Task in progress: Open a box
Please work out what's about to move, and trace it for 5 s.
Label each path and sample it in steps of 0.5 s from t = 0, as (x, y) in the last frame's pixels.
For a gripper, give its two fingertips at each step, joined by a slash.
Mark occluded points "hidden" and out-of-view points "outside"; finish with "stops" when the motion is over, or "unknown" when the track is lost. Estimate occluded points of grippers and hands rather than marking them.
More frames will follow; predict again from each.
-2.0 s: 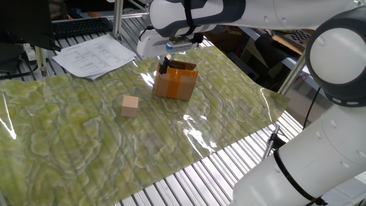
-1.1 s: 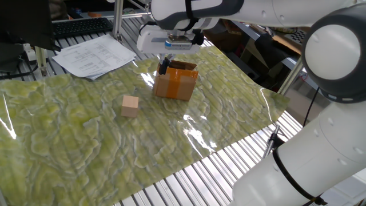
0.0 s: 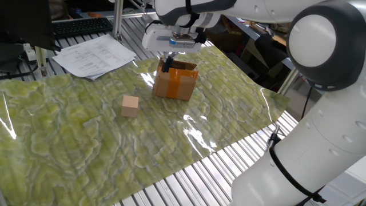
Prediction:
gripper: (165, 71)/(165, 71) (165, 71)/(165, 71) (165, 71)/(165, 71) (165, 71)/(165, 71) (166, 71)/(166, 71) (169, 69)/(169, 69) (170, 67)/(170, 67) (173, 63)/(173, 63) (174, 64)/(174, 64) (173, 65)/(173, 65) (173, 67)/(173, 67)

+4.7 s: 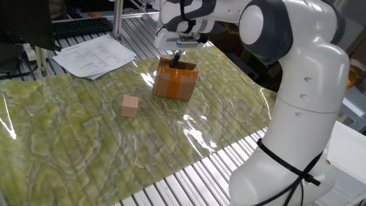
gripper: (173, 65)/(173, 65) (173, 69)/(173, 69) (174, 70)/(174, 70) (172, 70)/(172, 70) (169, 73)/(169, 73) (168, 75)/(168, 75) (167, 80)/(167, 80) (168, 81)/(168, 81) (168, 81)/(168, 81) (168, 76)/(168, 76) (170, 71)/(170, 71)

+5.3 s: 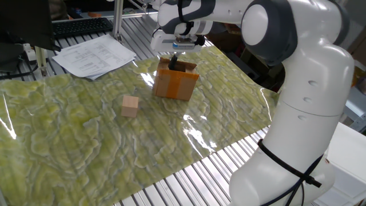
gripper: (171, 68)/(171, 68) (169, 65)/(169, 65) (169, 63)/(169, 63) (168, 63)/(168, 63) (167, 57)/(167, 57) (167, 53)/(167, 53) (165, 56)/(165, 56) (165, 58)/(165, 58) (165, 58)/(165, 58) (165, 55)/(165, 55) (166, 55)/(166, 55)

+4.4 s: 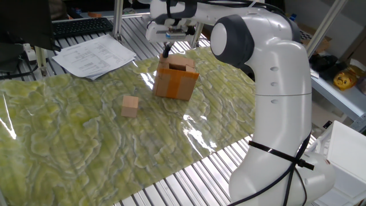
gripper: (165, 57)/(165, 57) (166, 54)/(166, 54) (168, 60)/(168, 60) (169, 64)/(169, 64) (170, 65)/(170, 65) (173, 64)/(173, 64) (174, 66)/(174, 66) (171, 68)/(171, 68) (162, 65)/(162, 65) (157, 62)/(157, 62) (151, 60)/(151, 60)

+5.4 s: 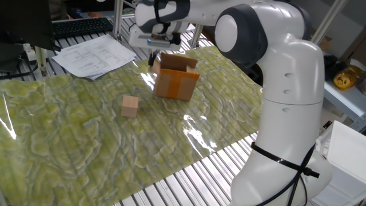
gripper: (150, 64)/(150, 64) (150, 66)/(150, 66) (150, 66)/(150, 66) (150, 65)/(150, 65) (151, 58)/(151, 58) (155, 55)/(155, 55) stops

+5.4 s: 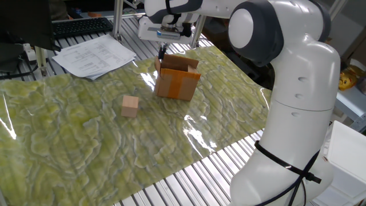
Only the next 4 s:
gripper: (160, 58)/(160, 58) (168, 61)/(168, 61) (175, 66)/(175, 66) (181, 70)/(181, 70) (182, 73)/(182, 73) (185, 75)/(185, 75) (187, 74)/(187, 74) (189, 71)/(189, 71) (192, 71)/(192, 71)

